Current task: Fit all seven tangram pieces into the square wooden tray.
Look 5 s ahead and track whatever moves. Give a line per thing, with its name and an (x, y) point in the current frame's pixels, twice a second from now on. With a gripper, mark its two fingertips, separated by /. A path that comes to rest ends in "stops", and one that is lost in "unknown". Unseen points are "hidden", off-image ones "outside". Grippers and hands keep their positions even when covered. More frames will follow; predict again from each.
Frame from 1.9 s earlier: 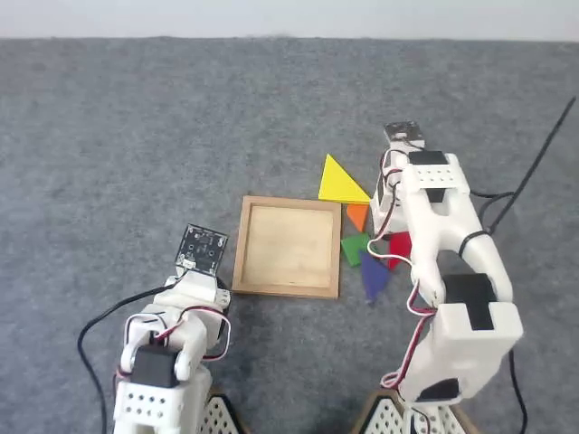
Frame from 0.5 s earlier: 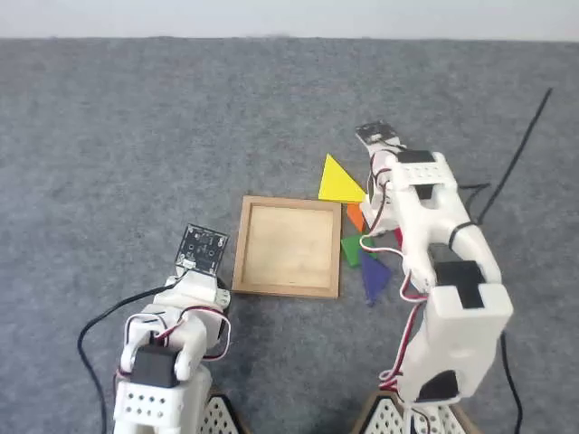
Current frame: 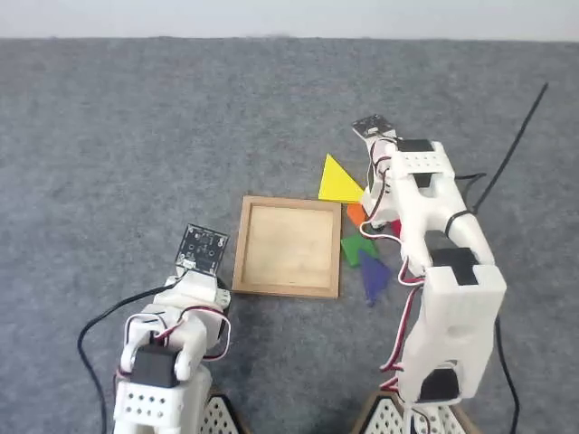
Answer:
red large triangle: (404, 217) (405, 225) (409, 232) (409, 233) (408, 233) (408, 238) (409, 246) (409, 248) (380, 238) (339, 235) (297, 235)
right gripper: (385, 222)/(411, 211) (388, 222)/(416, 213) (393, 227)/(422, 218) (393, 232)/(422, 224) (393, 232)/(421, 226) (397, 234)/(420, 230) (404, 241)/(418, 241) (405, 239)/(416, 240) (374, 229)/(386, 229) (333, 226)/(346, 225) (292, 224)/(304, 224)

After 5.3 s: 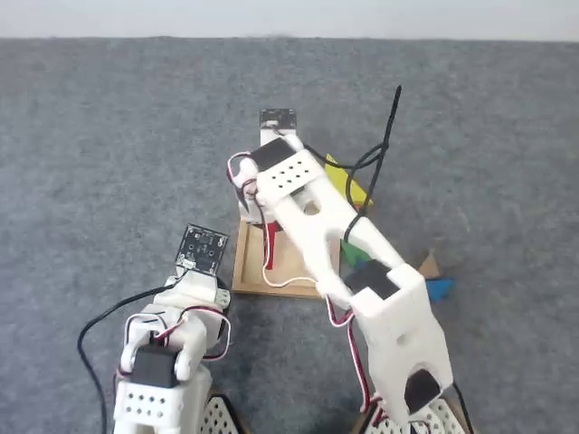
red large triangle: (272, 235) (281, 240) (290, 246) (292, 247) (292, 247) (306, 248) (317, 250) (300, 256) (276, 264) stops
square wooden tray: (289, 247) (289, 247) (289, 247) (289, 247) (289, 247) (306, 248) (319, 252) (314, 255) (305, 259) stops
orange parallelogram: (356, 210) hidden hidden hidden (356, 210) (366, 207) (370, 206) (371, 205) (371, 205) hidden hidden
green square: (358, 250) (358, 250) (358, 250) (358, 250) hidden hidden hidden hidden (386, 245) hidden (386, 245)
purple medium triangle: (372, 282) (372, 282) (372, 282) (372, 282) hidden (375, 283) (391, 284) stops
right gripper: (267, 223)/(279, 223) (277, 225)/(291, 224) (287, 226)/(303, 225) (313, 204)/(329, 199) (317, 255)/(329, 247) (333, 250)/(346, 244) (343, 251)/(356, 245) (324, 254)/(337, 247) (298, 257)/(310, 249) (331, 215)/(350, 205) (322, 189)/(350, 172)

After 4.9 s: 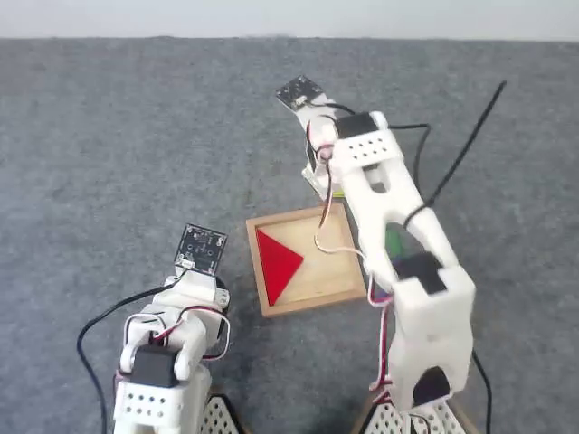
yellow large triangle: (341, 180) (341, 180) (341, 180) (341, 180) (341, 180) (342, 178) (330, 182) (299, 201) (317, 236) (313, 231) (309, 230)
right gripper: (325, 188)/(352, 172) (309, 193)/(341, 171) (318, 192)/(348, 171) (322, 193)/(349, 174) (323, 192)/(349, 175) (324, 189)/(350, 172) (312, 194)/(337, 175) (280, 214)/(303, 192) (299, 251)/(318, 226) (303, 246)/(313, 220) (303, 248)/(308, 219)

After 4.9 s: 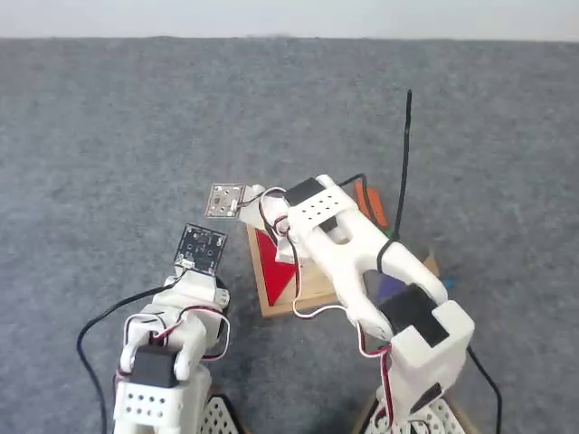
red large triangle: (276, 264) (278, 264) (282, 264) (287, 263) (295, 259) (293, 260) (283, 264) stops
yellow large triangle: (310, 230) (308, 232) (312, 233) (318, 233) (327, 228) (324, 228) (309, 230) stops
right gripper: (304, 247)/(309, 218) (303, 250)/(307, 221) (310, 251)/(310, 222) (316, 251)/(316, 222) (324, 244)/(327, 215) (323, 246)/(326, 216) (314, 252)/(313, 221) (312, 252)/(314, 218) (313, 252)/(317, 216) (327, 253)/(339, 221) (341, 252)/(359, 226)

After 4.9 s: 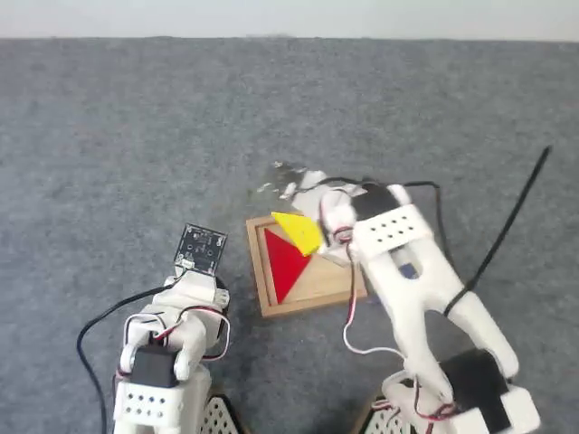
right gripper: (342, 253)/(360, 227) (339, 246)/(357, 223) (337, 233)/(353, 214) (337, 222)/(352, 206) (334, 214)/(347, 201) (321, 207)/(333, 198) (317, 218)/(330, 209) (327, 219)/(341, 210) (353, 212)/(369, 204) (360, 205)/(377, 197) (359, 201)/(377, 193)

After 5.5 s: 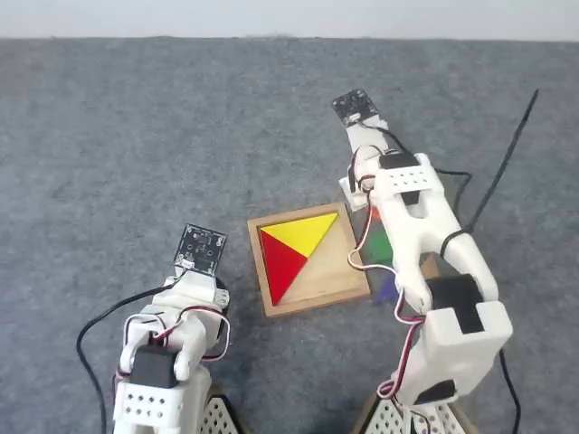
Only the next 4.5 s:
orange parallelogram: (369, 201) (367, 205) (365, 209) (364, 212) hidden hidden (387, 210) (396, 209) stops
right gripper: (358, 197)/(377, 189) (359, 204)/(378, 197) (360, 212)/(378, 204) (359, 217)/(376, 209) (353, 218)/(370, 210) (359, 213)/(376, 207) (379, 209)/(396, 203) (388, 210)/(405, 204) (397, 205)/(415, 199) (389, 207)/(410, 199)

